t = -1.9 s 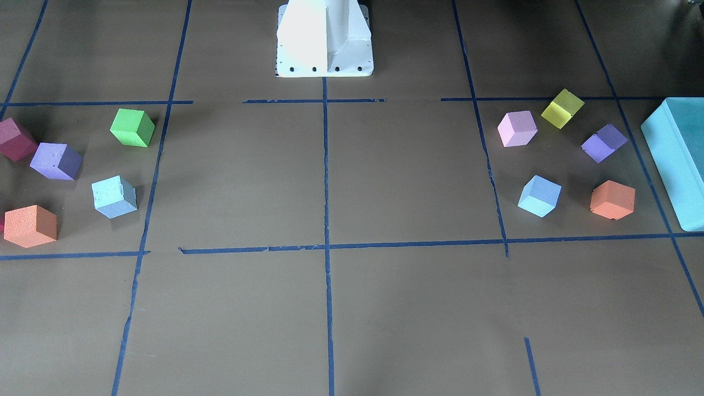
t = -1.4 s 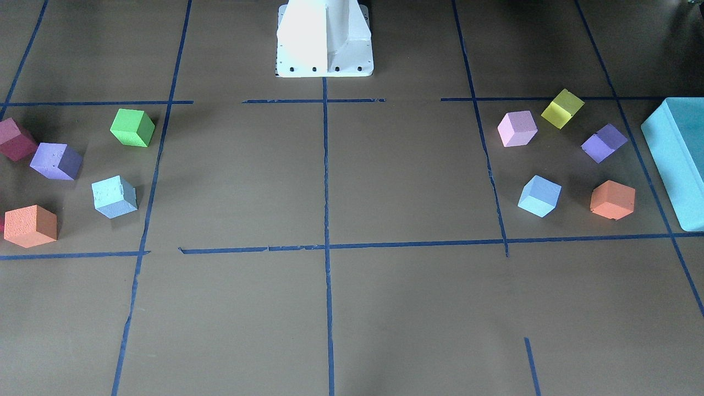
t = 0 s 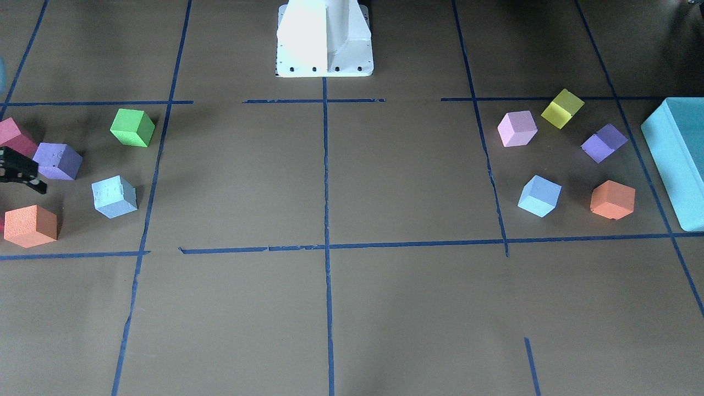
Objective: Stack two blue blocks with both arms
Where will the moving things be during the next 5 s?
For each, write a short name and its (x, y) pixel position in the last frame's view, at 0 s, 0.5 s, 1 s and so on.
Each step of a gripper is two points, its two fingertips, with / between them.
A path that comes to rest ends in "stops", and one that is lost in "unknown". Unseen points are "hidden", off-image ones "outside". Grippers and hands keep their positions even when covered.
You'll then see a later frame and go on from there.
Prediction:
light blue block: (114, 197) (114, 197) (114, 197) (114, 197) (114, 197) (128, 196) (171, 194) (239, 191) (306, 188) (327, 187) (324, 188)
robot's right gripper: (37, 191)/outside (122, 197)/(81, 208) (136, 193)/(95, 205) (126, 192)/(85, 205) (132, 192)/(92, 205) (136, 196)/(109, 205) (214, 189)/(190, 195) (329, 183)/(306, 184) (343, 189)/(321, 189) (340, 192)/(318, 192) (337, 192)/(315, 193)

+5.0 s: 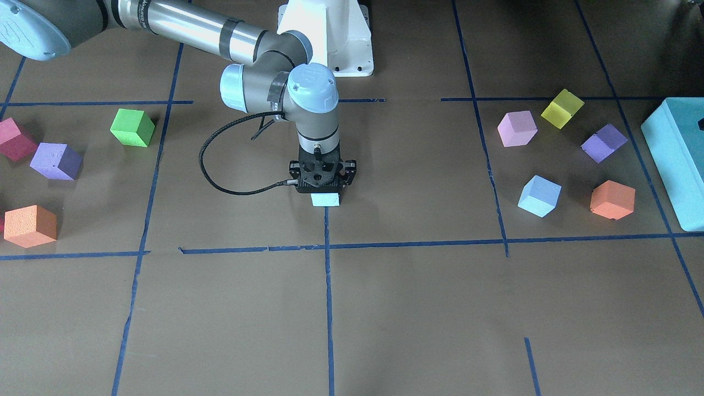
robot's left gripper: outside outside outside outside/(701, 132) (640, 166)/(600, 160) (579, 190)/(537, 185) (569, 207)/(529, 191) (570, 209)/(531, 192) (569, 210)/(531, 194) (566, 210)/(528, 194) (557, 208)/(522, 193)
robot's right gripper: (337, 192)/(315, 193) (337, 192)/(309, 193) (344, 174)/(304, 178) (297, 134)/(250, 141) (203, 156)/(153, 161) (162, 169)/(110, 175) (160, 179)/(110, 184) (161, 185)/(112, 191) stops

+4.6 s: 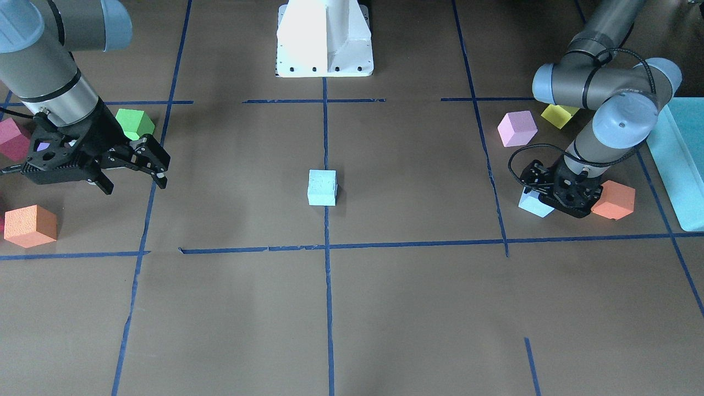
light blue block: (539, 196) (524, 198) (508, 201) (483, 199) (421, 184) (371, 174) (346, 174) (323, 175) (319, 177) stops
robot's left gripper: (564, 209)/(527, 193) (555, 209)/(523, 194) (544, 210)/(520, 199) (495, 209)/(470, 203) (416, 194)/(391, 193) (370, 175)/(344, 175) (345, 182)/(318, 182) (337, 181)/(311, 181) (331, 183)/(305, 183) stops
robot's right gripper: (164, 185)/(115, 191) (166, 185)/(117, 191) (169, 184)/(121, 190) (158, 187)/(109, 193) (147, 189)/(98, 194) (142, 189)/(93, 194) stops

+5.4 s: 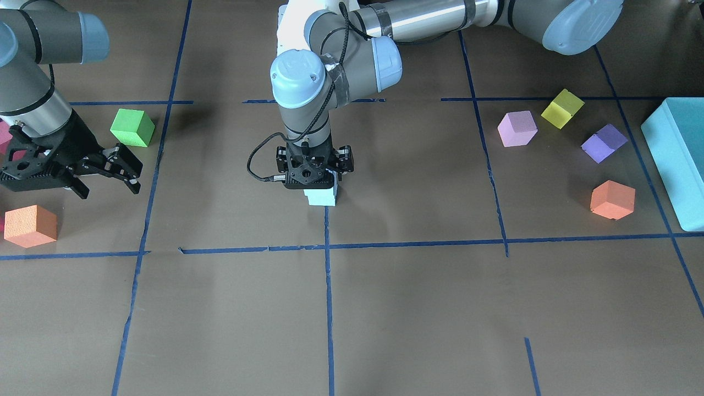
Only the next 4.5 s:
robot's left gripper: (338, 180)/(297, 181) (370, 169)/(324, 167) (432, 160)/(384, 156) (566, 168)/(517, 159) outside/(673, 136) outside outside outside stops
robot's right gripper: (137, 191)/(90, 195) (136, 191)/(88, 196) (117, 195)/(68, 201) (7, 206)/outside outside outside outside outside stops

